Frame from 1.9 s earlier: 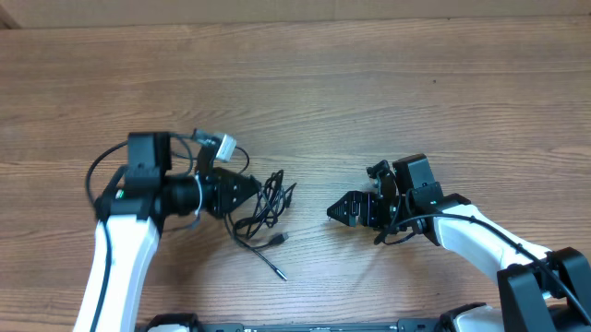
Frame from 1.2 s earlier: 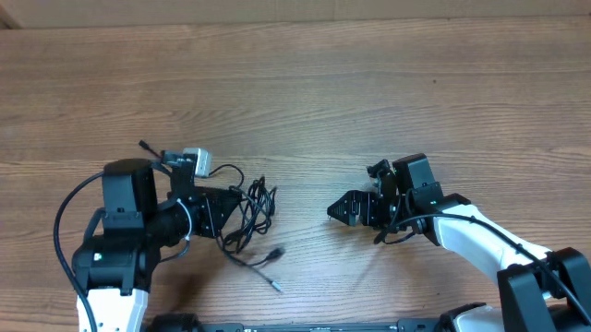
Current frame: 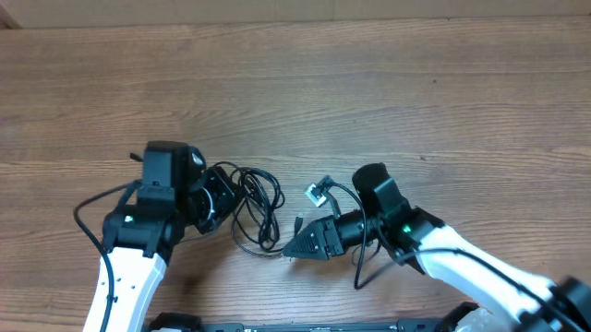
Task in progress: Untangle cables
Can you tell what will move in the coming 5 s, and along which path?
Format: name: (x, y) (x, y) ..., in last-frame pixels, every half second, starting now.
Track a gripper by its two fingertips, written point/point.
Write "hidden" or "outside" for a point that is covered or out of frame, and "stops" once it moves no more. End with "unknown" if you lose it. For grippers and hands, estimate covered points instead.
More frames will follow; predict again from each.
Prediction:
long black cable: (249, 201) (255, 203) (279, 198) (286, 197) (291, 195) (293, 195) (293, 198) (298, 200) (303, 203) (303, 207) (283, 196)
short black cable: (260, 216) (268, 216) (292, 210) (298, 208) (303, 205) (305, 204) (306, 207) (318, 207) (331, 207) (362, 203) (324, 206)
robot's left gripper: (244, 191)/(244, 191) (251, 194)/(251, 194) (278, 190)/(278, 190) (293, 187)/(294, 187) (294, 187)/(294, 187) (301, 186)/(301, 186) (308, 191)/(308, 191) (290, 197)/(290, 198) (258, 202)/(259, 202) (218, 220)/(218, 220) (239, 186)/(239, 186)
robot's right gripper: (286, 252)/(293, 247) (294, 250)/(309, 237) (304, 216)/(318, 208) (308, 202)/(318, 197) (310, 196)/(321, 190) (314, 191)/(326, 185) (311, 193)/(315, 191) (319, 191)/(319, 191) (385, 188)/(385, 188) (443, 195)/(443, 195) (414, 204)/(430, 208)

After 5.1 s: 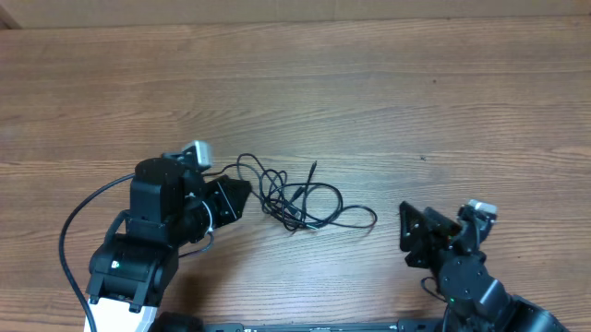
long black cable: (279, 194) (290, 199) (284, 205) (281, 212) (283, 200) (280, 220) (279, 221) (276, 220) (270, 216) stops
short black cable: (316, 207) (323, 208) (312, 210) (305, 216) (310, 207) (327, 210) (342, 225) (353, 241) (371, 240) stops
robot's left gripper: (250, 185)/(250, 185) (274, 187)/(274, 187) (289, 201)/(289, 201) (290, 203)/(290, 203) (266, 199)/(272, 199) (257, 196)/(289, 180) (268, 200)/(297, 183) (276, 196)/(301, 187) (223, 221)/(257, 203) (176, 241)/(210, 205) (180, 242)/(213, 207)
robot's right gripper: (401, 208)/(422, 212) (337, 223)/(360, 221) (314, 213)/(324, 213) (310, 229)/(322, 223) (313, 205)/(313, 205) (347, 197)/(347, 197) (406, 207)/(411, 207) (368, 203)/(402, 211) (313, 210)/(348, 207) (324, 208)/(343, 207) (319, 220)/(327, 219)

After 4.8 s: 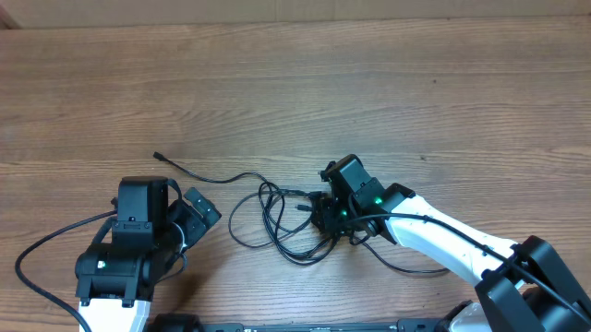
long black cable: (270, 216) (270, 216) (276, 220) (282, 223) (268, 215) (242, 197) (217, 199) (211, 222) (213, 239) (210, 237) (209, 236)
short black cable: (371, 240) (371, 242) (360, 236) (348, 231) (357, 223) (379, 214) (393, 206) (368, 208) (339, 214) stops
robot's left gripper: (177, 241)/(211, 205) (190, 235)/(220, 205) (222, 211)/(259, 199) (270, 198)/(301, 192) (265, 204)/(265, 204) (176, 179)/(176, 179) (115, 185)/(115, 185) (70, 206)/(70, 206) (132, 186)/(133, 185) (162, 187)/(162, 187) (178, 188)/(178, 187)
robot's right gripper: (315, 219)/(331, 216) (327, 227)/(327, 227) (314, 164)/(314, 164) (310, 181)/(310, 181) (359, 165)/(360, 165) (522, 151)/(522, 151) (529, 154)/(529, 155) (491, 143)/(493, 145) (401, 152)/(422, 162) (336, 203)/(358, 208) (286, 232)/(304, 231)

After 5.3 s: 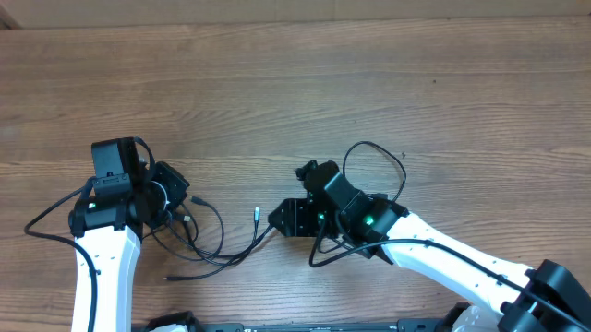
long black cable: (209, 236) (206, 232) (208, 229) (213, 227) (214, 227) (214, 227) (214, 227) (214, 227) (214, 227) (234, 225) (294, 218)
short black cable: (338, 216) (327, 216) (313, 214) (298, 210) (287, 206) (284, 205) (284, 205) (284, 203) (284, 203) (310, 196) (388, 178)
robot's left gripper: (182, 187)/(182, 187) (190, 188)/(190, 188) (192, 198)/(192, 198) (186, 208)/(187, 208) (176, 215)/(177, 215) (178, 215)/(178, 215) (177, 217)/(180, 213) (176, 218)/(181, 212) (176, 218)/(181, 212) (176, 222)/(182, 216) (173, 216)/(182, 205)
robot's right gripper: (272, 219)/(289, 219) (270, 229)/(272, 229) (297, 164)/(297, 164) (351, 162)/(351, 162) (398, 147)/(400, 147) (350, 197)/(359, 197) (292, 218)/(311, 231) (278, 208)/(290, 221) (266, 219)/(279, 234) (274, 212)/(274, 212) (374, 151)/(374, 151)

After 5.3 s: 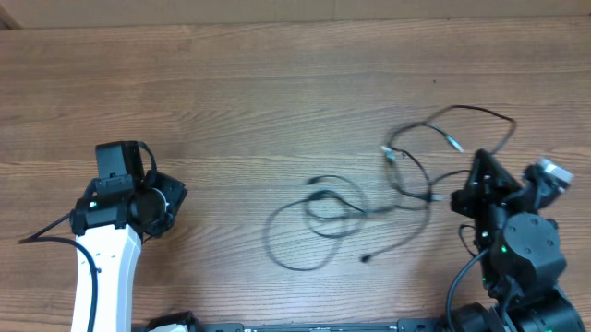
long black cable: (334, 214) (353, 221) (353, 224) (353, 227) (353, 229) (350, 230) (334, 228) (318, 226) (312, 225) stops
short black cable: (440, 166) (433, 189) (403, 197) (403, 197) (403, 199) (416, 200) (480, 196) (545, 192) (560, 134) (565, 115) (586, 183)
robot's left gripper: (174, 206)/(181, 192) (223, 178)/(250, 154) (314, 199)/(336, 174) (360, 225)/(385, 192) (391, 228)/(405, 210) (368, 206)/(368, 206) (254, 229)/(254, 229) (223, 238)/(254, 214) stops
robot's right gripper: (481, 154)/(481, 154) (423, 143)/(423, 143) (387, 154)/(387, 154) (385, 158)/(385, 158) (384, 161)/(385, 161) (385, 164)/(385, 164) (499, 89)/(499, 89) outside outside outside outside

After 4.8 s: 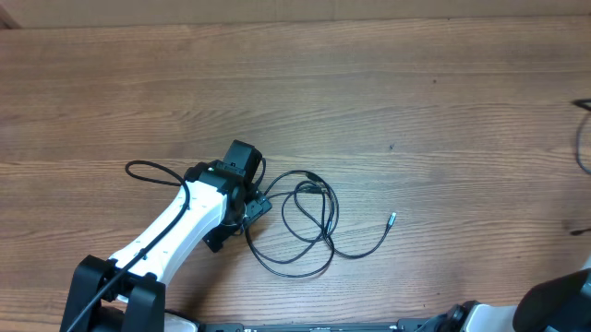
long black cable: (312, 225) (312, 225) (312, 225) (312, 225) (312, 225) (312, 225) (312, 225) (312, 225) (311, 227) (308, 229) (259, 194)
short black cable: (587, 171) (584, 201) (578, 214) stops
robot's left gripper: (221, 240)/(256, 212) (221, 240)/(256, 212) (221, 240)/(256, 212) (221, 240)/(256, 212) (222, 238)/(256, 210) (223, 235)/(257, 207) (225, 229)/(259, 200) (224, 232)/(260, 206) (254, 245)/(278, 230) (242, 249)/(242, 249) (222, 122)/(222, 122)
robot's right gripper: outside outside outside outside (414, 119)/(456, 139) (367, 191)/(410, 205) (342, 227)/(381, 242) (337, 226)/(374, 242) (339, 234)/(376, 249) stops

